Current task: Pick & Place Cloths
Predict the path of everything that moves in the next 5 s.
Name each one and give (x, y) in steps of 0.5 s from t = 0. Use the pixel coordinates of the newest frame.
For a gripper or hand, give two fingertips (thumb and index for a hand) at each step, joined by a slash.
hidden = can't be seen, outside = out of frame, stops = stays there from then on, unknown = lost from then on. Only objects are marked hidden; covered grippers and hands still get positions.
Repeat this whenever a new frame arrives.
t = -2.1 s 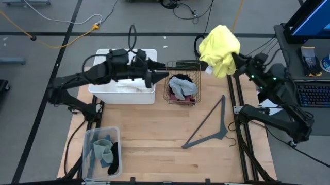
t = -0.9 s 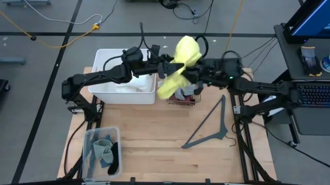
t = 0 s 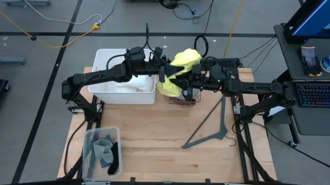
yellow cloth: (178, 72) (172, 75) (152, 69) (128, 69) (119, 70) (119, 75) (121, 79) stops
robot's left gripper: (184, 68)/(184, 70) (176, 67)/(176, 68) (158, 61)/(158, 62) (133, 55)/(134, 55) (125, 55)/(127, 56) (124, 64)/(126, 65) (128, 70)/(130, 71) (125, 73)/(131, 75) (125, 71)/(135, 75) (131, 66)/(136, 75) (131, 83)/(132, 96)
robot's right gripper: (170, 79)/(170, 78) (177, 92)/(177, 86) (194, 93)/(193, 86) (211, 92)/(210, 85) (225, 91)/(224, 86) (228, 89)/(228, 89) (227, 90)/(227, 90) stops

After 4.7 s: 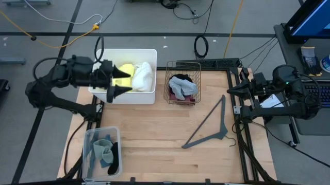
robot's left gripper: (132, 75)/(134, 87) (132, 86)/(130, 101) (135, 102)/(132, 115) (132, 109)/(128, 122) (131, 115)/(127, 127) (131, 117)/(127, 130) stops
robot's right gripper: (226, 92)/(226, 91) (226, 94)/(226, 94) (227, 99)/(227, 98) (237, 97)/(237, 97) (232, 101)/(232, 101) (230, 102)/(229, 102) (225, 101)/(225, 101) (211, 118)/(211, 118) stops

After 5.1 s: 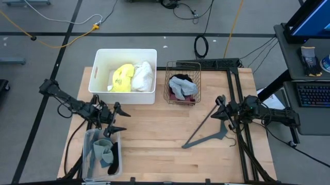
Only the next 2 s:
blue-gloved human hand: outside (309, 180)/(311, 174) (303, 162)/(306, 155) (296, 144)/(301, 135) (290, 127)/(296, 118)

